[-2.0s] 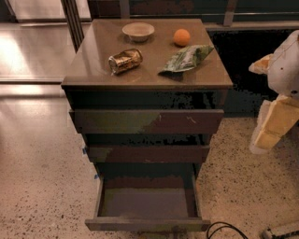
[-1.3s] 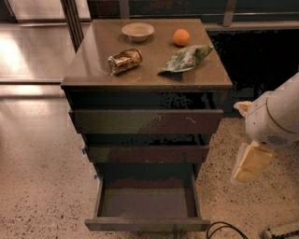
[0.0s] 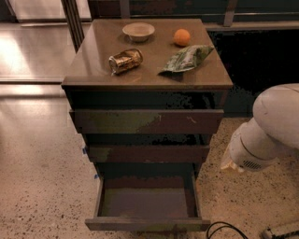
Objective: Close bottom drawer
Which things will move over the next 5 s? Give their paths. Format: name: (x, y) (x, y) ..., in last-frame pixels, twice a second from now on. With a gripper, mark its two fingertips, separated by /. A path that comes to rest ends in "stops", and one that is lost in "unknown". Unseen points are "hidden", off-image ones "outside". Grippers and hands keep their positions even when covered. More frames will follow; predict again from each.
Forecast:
robot gripper with yellow fingers: (225, 159)/(222, 168) (222, 163)/(220, 171) (220, 166)/(218, 175) (216, 170)/(215, 179) (210, 177)/(209, 185) (203, 187)/(204, 193) (197, 201)/(198, 207) (190, 216)/(191, 221) (186, 222)/(187, 228) (182, 227)/(183, 231) (177, 233)/(178, 236)

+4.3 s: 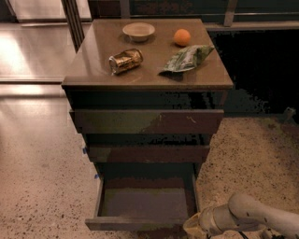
dark gray drawer: (148, 198) (148, 198) (148, 198) (148, 198) (148, 198) (148, 196) (148, 191) (148, 191) (148, 189) stops
robot gripper with yellow fingers: (184, 225)/(185, 229) (178, 231)/(179, 234) (173, 237)/(174, 237) (168, 234)/(169, 237) (166, 233)/(166, 237) (164, 227)/(164, 232) (166, 219)/(165, 224) (165, 218)/(164, 222) (164, 214)/(163, 218) (163, 213)/(161, 217) (160, 218)/(158, 222)

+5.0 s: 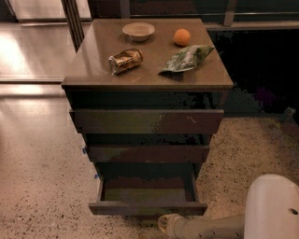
dark gray drawer: (148, 186) (148, 186) (148, 186) (148, 186) (148, 186) (148, 185) (148, 180) (148, 179) (148, 175) stops
robot gripper with yellow fingers: (160, 218)/(158, 222) (160, 219)/(157, 222) (160, 218)/(157, 221) (160, 216)/(157, 219) (160, 213)/(157, 216) (161, 207)/(158, 209) (162, 200)/(159, 202) (162, 198)/(159, 200) (163, 193)/(160, 195) (164, 190)/(161, 192) (164, 187)/(161, 189)

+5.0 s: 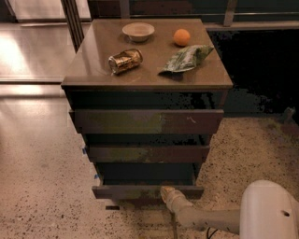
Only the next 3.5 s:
robot gripper with yellow fingers: (164, 187)/(161, 189) (163, 187)/(160, 189) (164, 186)/(161, 189) (164, 185)/(161, 187) (164, 177)/(162, 179) (163, 180)/(160, 182) (161, 183)/(158, 185) (161, 185)/(158, 187)

